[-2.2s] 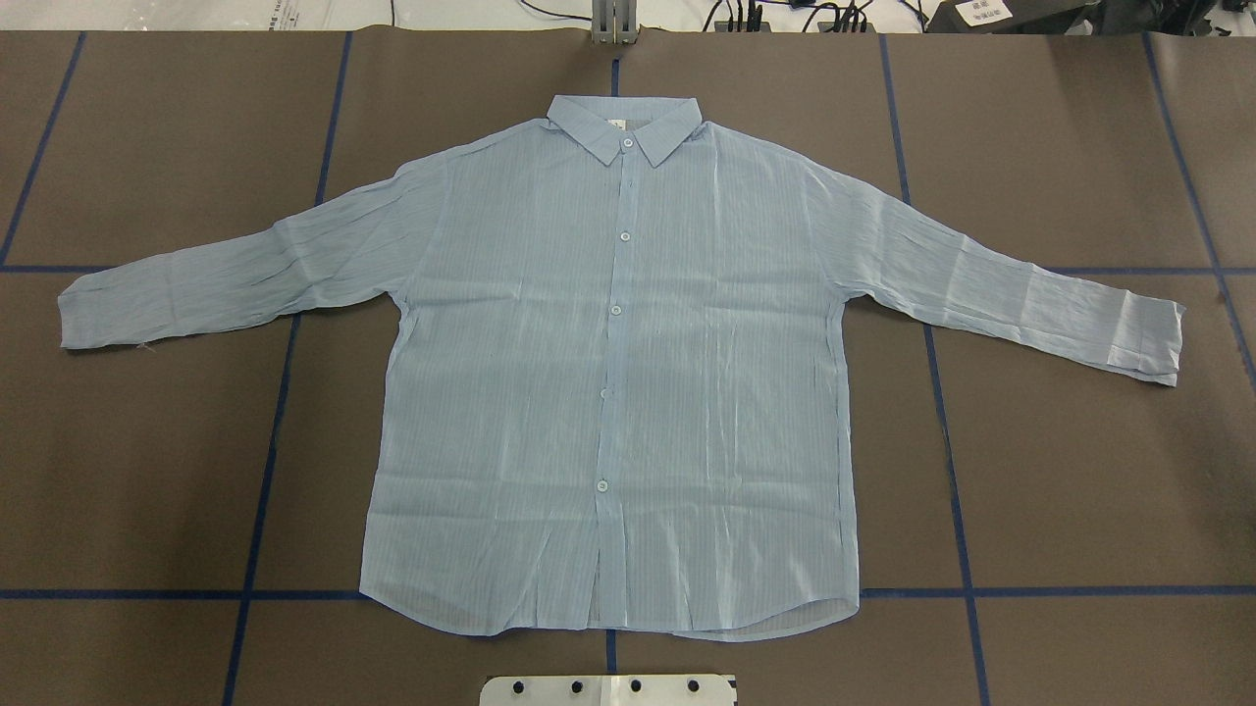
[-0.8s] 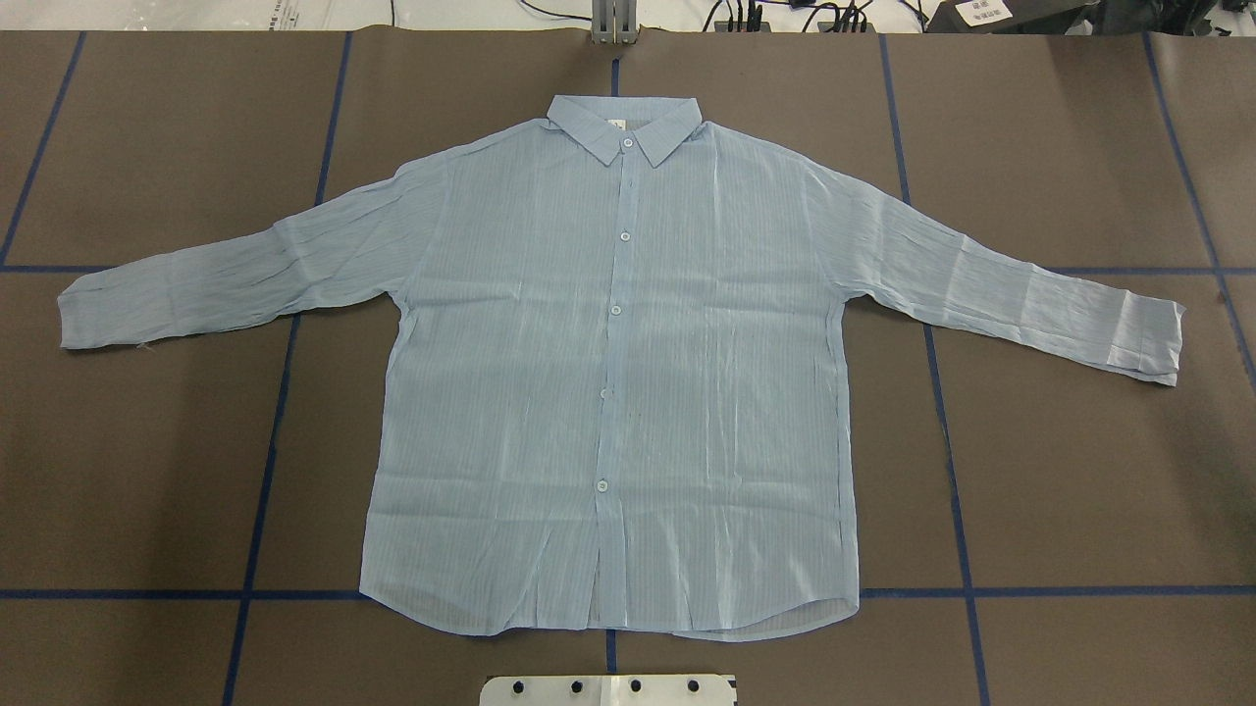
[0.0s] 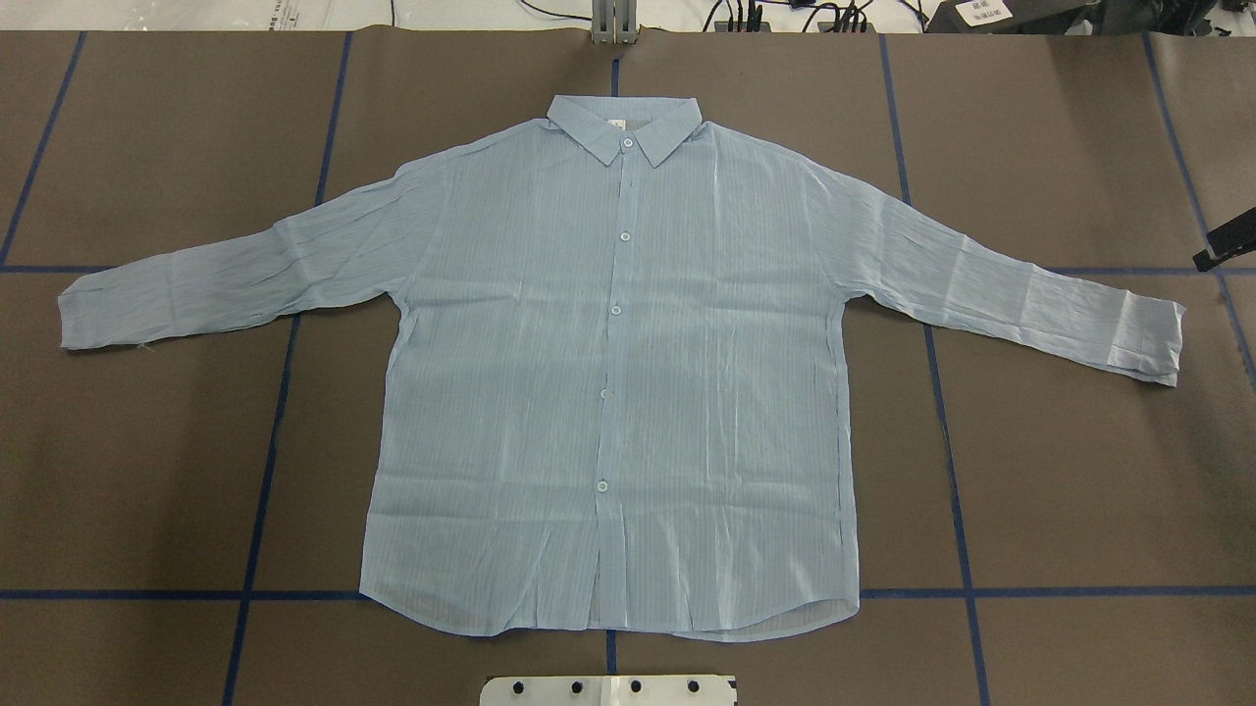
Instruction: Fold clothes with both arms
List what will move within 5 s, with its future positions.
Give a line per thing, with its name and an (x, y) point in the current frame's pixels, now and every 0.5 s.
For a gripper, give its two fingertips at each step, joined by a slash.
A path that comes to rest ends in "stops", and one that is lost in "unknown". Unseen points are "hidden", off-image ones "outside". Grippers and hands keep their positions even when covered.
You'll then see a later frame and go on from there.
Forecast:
robot's right gripper: (1202, 263)/outside (1168, 273)/(1228, 267) (1168, 293)/(1223, 289) (1164, 305)/(1212, 300) (1165, 310)/(1193, 307) (1165, 311)/(1189, 309) (1169, 304)/(1169, 304) (1161, 305)/(1161, 305) (1164, 315)/(1179, 312) stops

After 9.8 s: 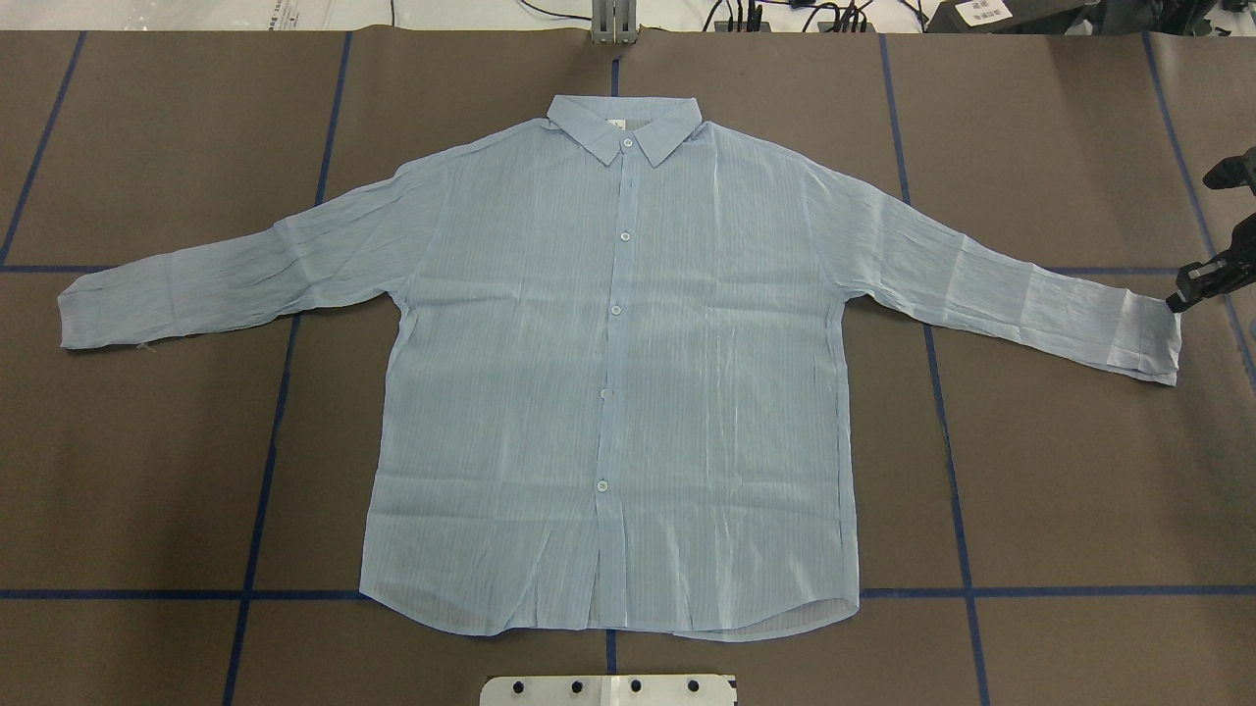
light blue button-up shirt: (616, 365) (616, 365) (616, 365) (616, 365) (616, 365) (616, 365) (616, 365) (616, 365) (615, 365) (603, 366) (588, 368)
robot's right gripper: (1173, 306)/(1173, 306) (1165, 304)/(1165, 304) (1163, 303)/(1167, 303) (1151, 306)/(1191, 299) (1152, 308)/(1192, 302) (1148, 317)/(1185, 310) (1159, 317)/(1175, 315) (1156, 309)/(1157, 309) (1125, 279)/(1125, 279) (973, 275)/(974, 276) (732, 232)/(732, 232)

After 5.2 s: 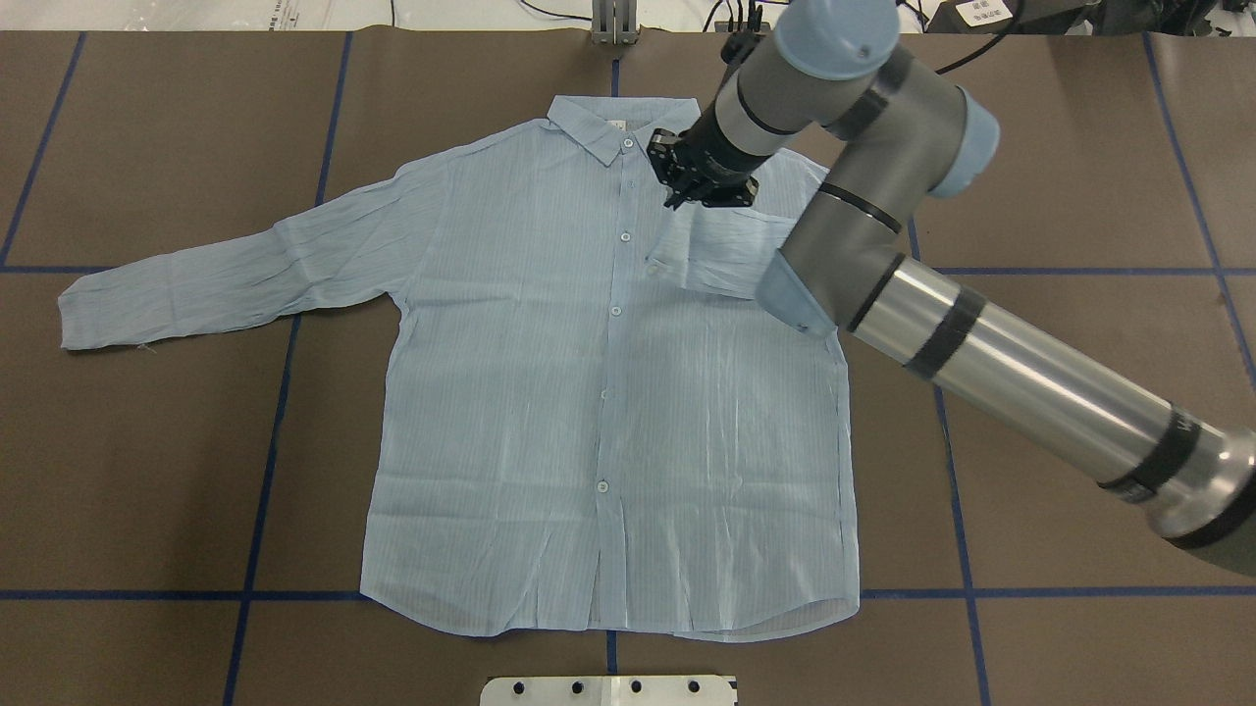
robot's left gripper: outside outside outside outside outside outside/(38, 262) (33, 270)/(79, 278) (51, 291)/(91, 297) (71, 299)/(79, 300) (172, 256)/(173, 256) (422, 233)/(423, 233)
robot's right gripper: (671, 203)/(672, 203) (565, 174)/(565, 174) (529, 191)/(532, 193) (452, 191)/(499, 217) (456, 193)/(526, 230) (507, 203)/(575, 236) (517, 207)/(584, 239) (517, 207)/(585, 238) (517, 206)/(585, 237) (587, 185)/(654, 217) (774, 152)/(839, 180)

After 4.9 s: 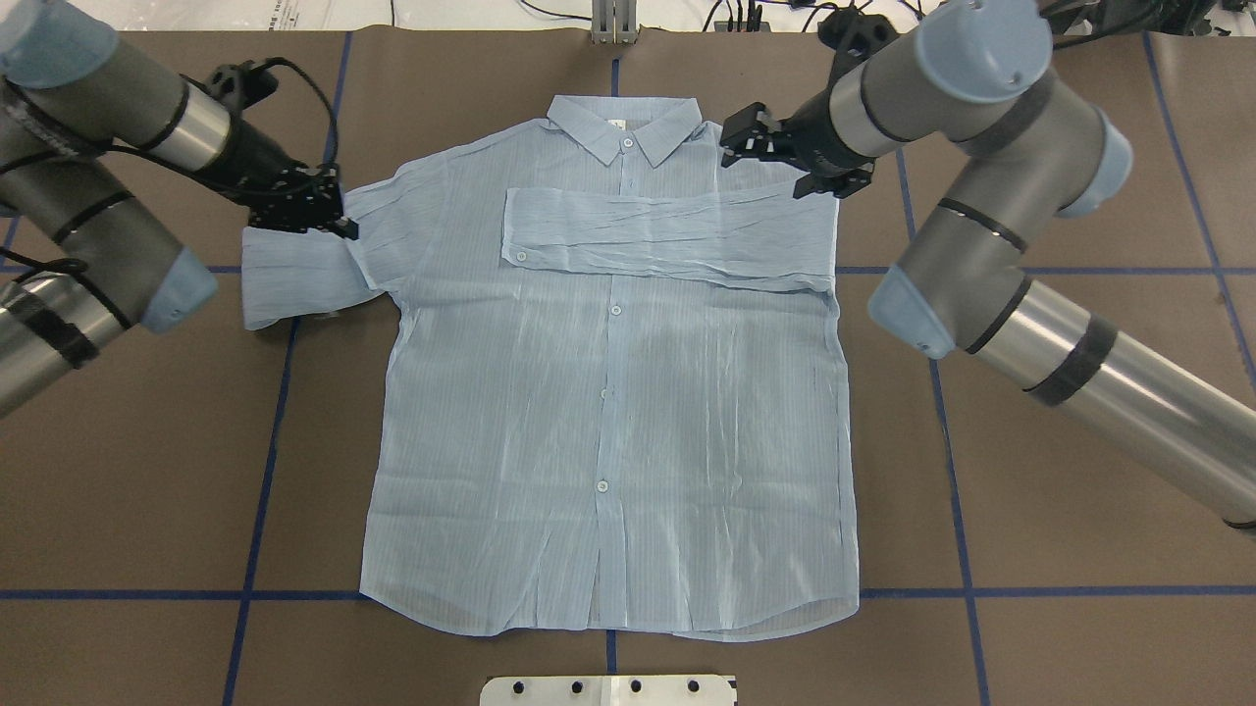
robot's left gripper: (358, 236)/(359, 236) (614, 208)/(614, 207) (729, 204)/(743, 195) (712, 224)/(769, 189) (595, 239)/(654, 203) (517, 216)/(574, 188) (511, 217)/(568, 190) (509, 221)/(566, 193) (478, 276)/(533, 245) (392, 452)/(454, 426) (354, 561)/(416, 537)
robot's right gripper: (728, 160)/(793, 189) (879, 154)/(943, 177) (896, 165)/(961, 187) (842, 232)/(907, 253) (792, 412)/(859, 440) (797, 560)/(865, 594) (806, 575)/(870, 610) (829, 586)/(852, 599) (843, 596)/(844, 596) stops

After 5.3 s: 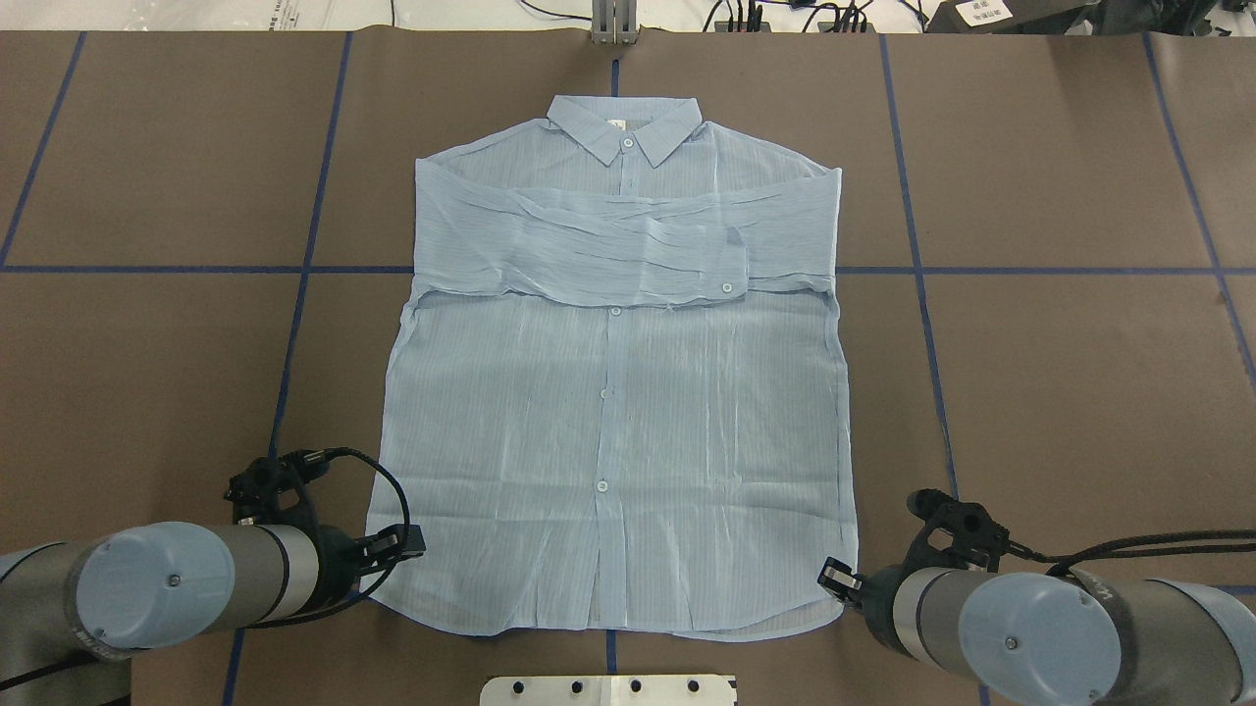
light blue button-up shirt: (616, 378) (616, 378) (616, 378) (616, 378) (620, 385) (624, 387) (626, 346) (625, 307) (623, 268) (622, 241) (622, 241)
robot's left gripper: (359, 570)/(417, 547) (357, 574)/(414, 552) (349, 588)/(404, 565) (369, 590)/(387, 582) (369, 589)/(369, 589) (374, 594)/(375, 594) (382, 413)/(382, 413) (348, 217)/(348, 216) (383, 148)/(383, 148) (413, 124)/(414, 124) (412, 128)/(428, 119)
robot's right gripper: (845, 593)/(845, 593) (841, 593)/(842, 593) (838, 593)/(838, 593) (836, 595)/(836, 595) (838, 592)/(839, 592) (882, 577)/(883, 577) (884, 417)/(884, 417) (888, 244)/(889, 244) (851, 174)/(852, 174) (850, 176)/(850, 176) (840, 173)/(845, 176)

